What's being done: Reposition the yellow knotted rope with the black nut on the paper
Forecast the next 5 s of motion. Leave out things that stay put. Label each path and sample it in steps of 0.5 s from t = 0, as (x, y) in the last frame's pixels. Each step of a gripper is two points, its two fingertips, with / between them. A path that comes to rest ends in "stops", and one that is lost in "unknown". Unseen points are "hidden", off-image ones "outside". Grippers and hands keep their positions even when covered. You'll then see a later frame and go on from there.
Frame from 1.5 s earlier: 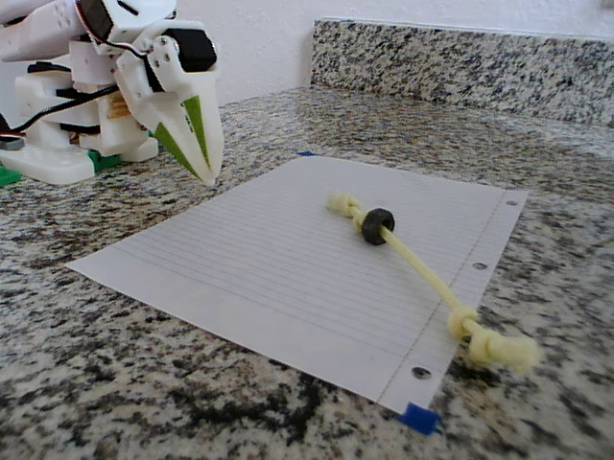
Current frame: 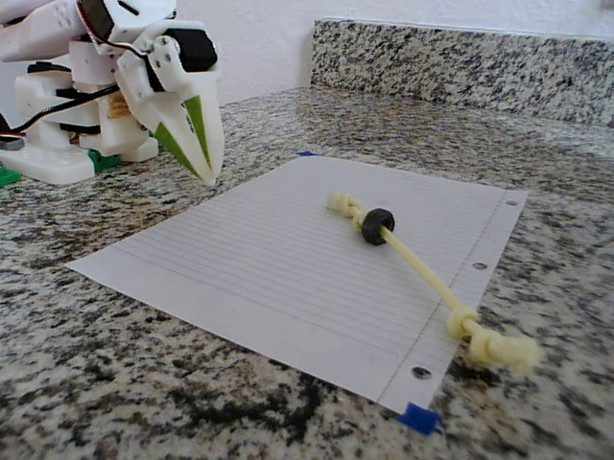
yellow knotted rope: (434, 283) (434, 283) (434, 283) (434, 283) (434, 283) (434, 283) (434, 283) (432, 280) (422, 265) (404, 232) (342, 144)
black nut: (378, 226) (378, 226) (378, 226) (378, 226) (378, 226) (378, 226) (378, 226) (378, 224) (380, 213) (379, 207) (348, 209)
white and green gripper: (208, 186)/(214, 183) (233, 147)/(241, 142) (259, 108)/(267, 101) (293, 132)/(305, 125) (323, 168)/(340, 161) (330, 186)/(352, 177) (338, 203)/(363, 194) (344, 209)/(372, 201) (349, 172)/(374, 166) (352, 118)/(373, 112) (349, 20)/(365, 8)

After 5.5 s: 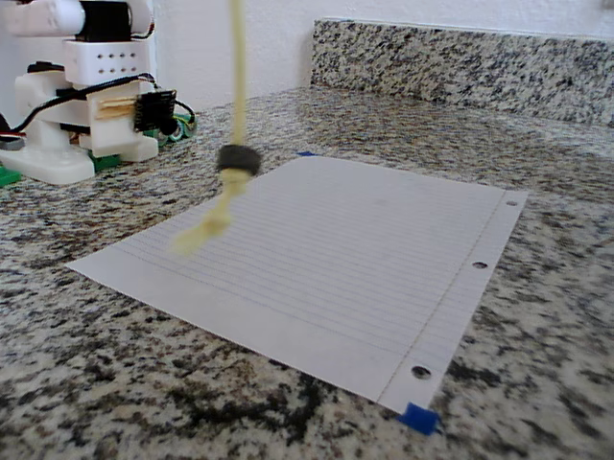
yellow knotted rope: (228, 120) (190, 136) (170, 153) (221, 177) (255, 195) (265, 204) (272, 211) stops
black nut: (239, 161) (197, 194) (170, 222) (203, 229) (227, 232) (235, 229) (242, 226) stops
white and green gripper: outside outside (193, 15)/(213, 11) (267, 77)/(284, 64) (308, 118)/(329, 95) (299, 127)/(334, 94) (282, 142)/(330, 103) (233, 176)/(288, 150) (198, 206)/(257, 192) (184, 229)/(241, 223) (186, 243)/(238, 238)

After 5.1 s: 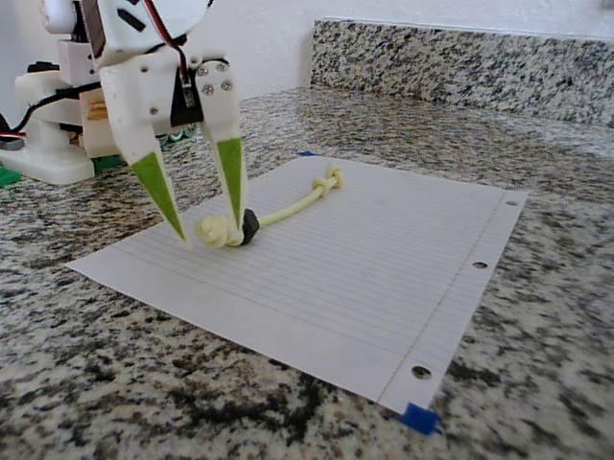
yellow knotted rope: (272, 211) (273, 212) (274, 213) (247, 176) (219, 139) (222, 131) (245, 142) (265, 155) (269, 172) (269, 178) (269, 183)
black nut: (242, 226) (239, 225) (237, 224) (225, 210) (214, 195) (221, 200) (241, 217) (256, 230) (251, 229) (257, 229) (262, 228)
white and green gripper: (186, 245)/(238, 241) (186, 244)/(225, 244) (185, 242)/(211, 246) outside outside outside outside (334, 28)/(319, 39) (352, 76)/(342, 91) (352, 85)/(341, 101) (353, 94)/(341, 111)

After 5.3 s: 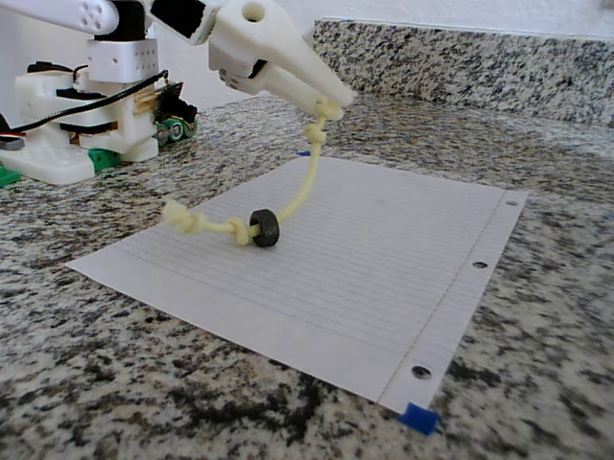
yellow knotted rope: (269, 187) (267, 208) (267, 212) (267, 212) (267, 212) (264, 212) (250, 216) stops
white and green gripper: (353, 99)/(341, 117) (350, 101)/(344, 110) (315, 130)/(318, 131) (264, 166)/(270, 164) (211, 201)/(217, 200) (181, 224)/(187, 224) (188, 225)/(194, 225) (207, 195)/(212, 195) (220, 171)/(226, 169) (231, 150)/(236, 148) (227, 158)/(233, 155)

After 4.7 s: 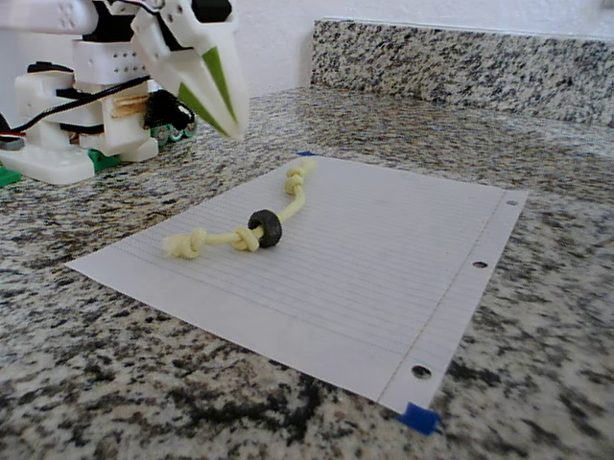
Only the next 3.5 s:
white and green gripper: (235, 142)/(241, 139) (222, 168)/(228, 166) (214, 184)/(221, 182) stops

